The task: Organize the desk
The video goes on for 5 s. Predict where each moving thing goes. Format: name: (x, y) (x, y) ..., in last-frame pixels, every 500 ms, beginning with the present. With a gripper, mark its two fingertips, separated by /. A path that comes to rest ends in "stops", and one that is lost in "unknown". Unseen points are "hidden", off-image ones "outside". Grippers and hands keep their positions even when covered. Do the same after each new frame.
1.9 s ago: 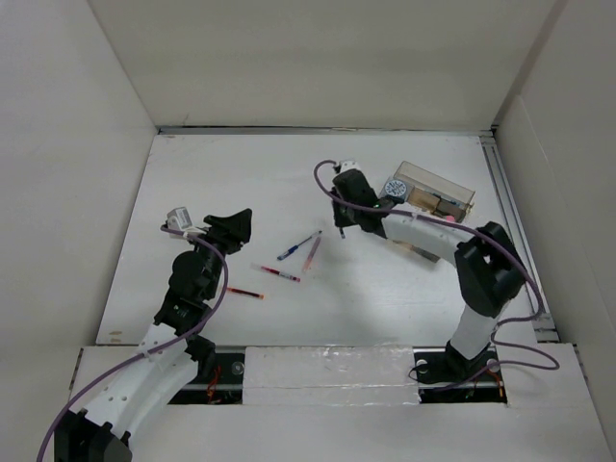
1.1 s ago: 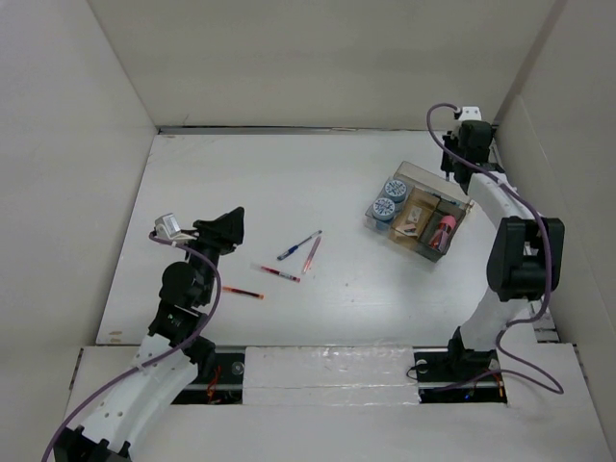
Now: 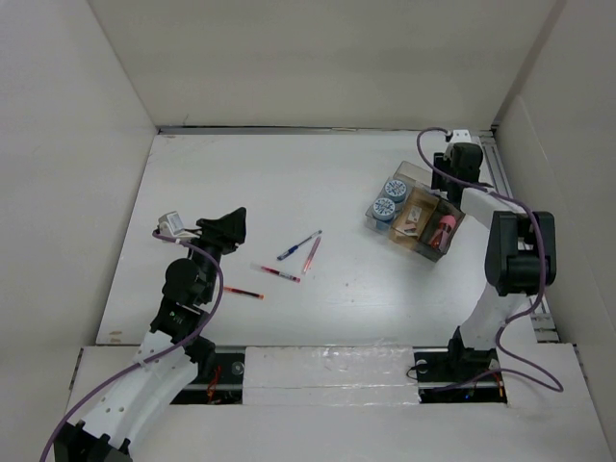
pink pen: (311, 254) (311, 254) (311, 254) hidden hidden hidden hidden (394, 164) (404, 153) (407, 160) (409, 167)
robot's left gripper: (229, 214)/(242, 207) (231, 215)/(244, 208) (250, 216)/(262, 211) (279, 216)/(294, 214) (309, 246)/(324, 248) (308, 253)/(317, 255) (324, 252)/(329, 253) (397, 166)/(400, 169) (402, 154)/(404, 158) (411, 191)/(413, 195) (408, 166)/(410, 170)
robot's right gripper: (435, 178)/(448, 177) (361, 161)/(361, 161) (335, 215)/(335, 215) (351, 228)/(351, 228) (392, 211)/(395, 212) (385, 214)/(388, 215) (392, 212)/(396, 213) (455, 212)/(456, 213) (458, 213)/(459, 215) (420, 183)/(434, 194) (414, 171)/(429, 181)

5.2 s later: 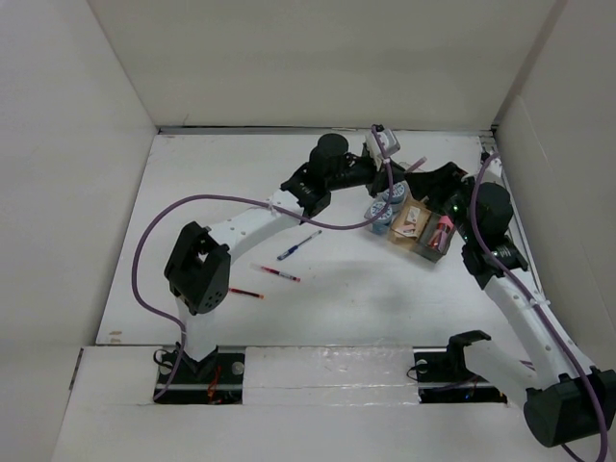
pink pen: (410, 169) (406, 168) hidden hidden (409, 174) (432, 174) (441, 171) (443, 176) (441, 190) (438, 196) (439, 196)
robot's left gripper: (406, 172)/(409, 176) (404, 173)/(407, 177) (397, 170)/(399, 174) (407, 182)/(409, 186) (383, 183)/(401, 207) (342, 196)/(365, 209) (311, 205)/(335, 213) (291, 208)/(316, 216) (288, 209)/(313, 216) (286, 208)/(311, 215) (248, 214)/(266, 209)
robot's right gripper: (407, 174)/(420, 180) (402, 174)/(411, 178) (397, 167)/(406, 170) (403, 162)/(406, 163) (410, 157)/(412, 158) (452, 162)/(452, 164) (456, 160)/(457, 162) (456, 168)/(457, 170) (453, 168)/(455, 175) (446, 170)/(446, 171) (319, 213)/(334, 217)

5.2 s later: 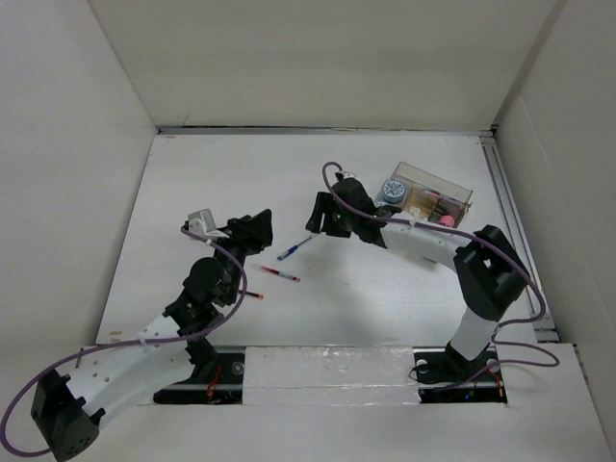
blue and clear pen: (299, 245) (299, 245) (301, 245) (305, 245) (329, 217) hidden (464, 162) (459, 168) (449, 183) (442, 194) (442, 194)
robot's left gripper: (248, 215)/(267, 209) (248, 215)/(267, 210) (250, 215)/(269, 210) (247, 214)/(266, 209) (241, 216)/(259, 210) (244, 216)/(262, 211) (245, 216)/(263, 211) (247, 216)/(265, 212) (248, 216)/(266, 212) (242, 217)/(259, 211) (217, 226)/(228, 215)
robot's right gripper: (307, 227)/(325, 230) (301, 237)/(312, 239) (305, 234)/(309, 235) (307, 238)/(317, 238) (317, 238)/(317, 238) (410, 157)/(410, 157) (466, 160)/(466, 160) (461, 173)/(461, 173) (438, 172)/(449, 175) (351, 177)/(351, 177) (284, 273)/(295, 265)

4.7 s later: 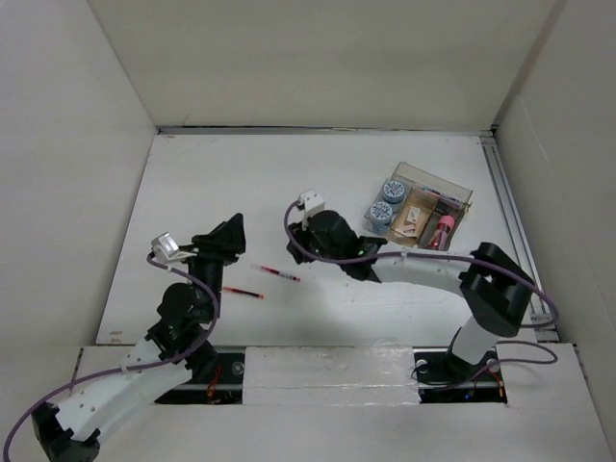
red pen: (276, 272) (276, 272) (281, 267) (360, 190) hidden (458, 162) (449, 174) hidden (444, 197) stops
robot's left gripper: (225, 221)/(239, 213) (217, 227)/(228, 216) (216, 228)/(228, 217) (220, 227)/(232, 216) (222, 227)/(235, 216) (222, 226)/(235, 216) (225, 226)/(237, 216) (226, 226)/(238, 216) (217, 227)/(228, 216) (206, 233)/(216, 217) (199, 236)/(208, 218)
robot's right gripper: (288, 245)/(299, 239) (272, 273)/(282, 265) (281, 266)/(281, 266) (358, 186)/(358, 186) (431, 167)/(431, 167) (460, 162)/(460, 162) (446, 180)/(448, 180) (428, 163)/(436, 164) (300, 215)/(304, 213) (255, 298)/(266, 285) (247, 287)/(247, 286)

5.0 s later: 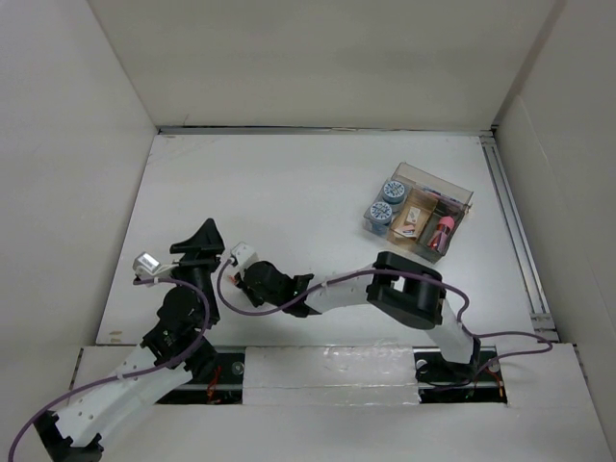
orange pen: (244, 288) (324, 230) (391, 173) hidden (454, 175) (450, 181) (438, 175) hidden (418, 192) (426, 196) (430, 194)
robot's left gripper: (199, 236)/(209, 218) (203, 233)/(215, 217) (216, 230)/(231, 216) (216, 229)/(232, 215) (216, 228)/(232, 214) (218, 227)/(233, 214) stops
robot's right gripper: (246, 288)/(247, 287) (291, 251)/(291, 251) (413, 170)/(413, 170) (451, 166)/(451, 166) (457, 182)/(457, 182) (448, 188)/(448, 188) (431, 178)/(431, 178) (423, 167)/(423, 167) (424, 204)/(424, 204) (427, 202)/(427, 202) (428, 196)/(428, 196)

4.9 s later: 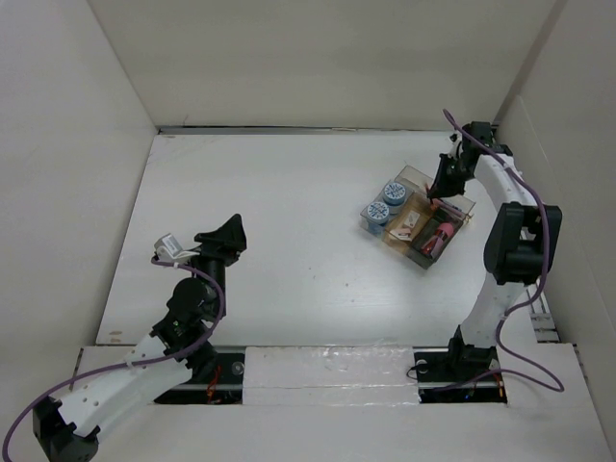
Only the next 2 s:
robot's left gripper: (221, 226)/(237, 214) (221, 226)/(237, 214) (223, 227)/(239, 214) (235, 225)/(263, 211) (237, 221)/(264, 209)
robot's right gripper: (429, 196)/(429, 196) (428, 191)/(431, 192) (432, 175)/(438, 177) (345, 201)/(371, 189) (322, 268)/(339, 244)

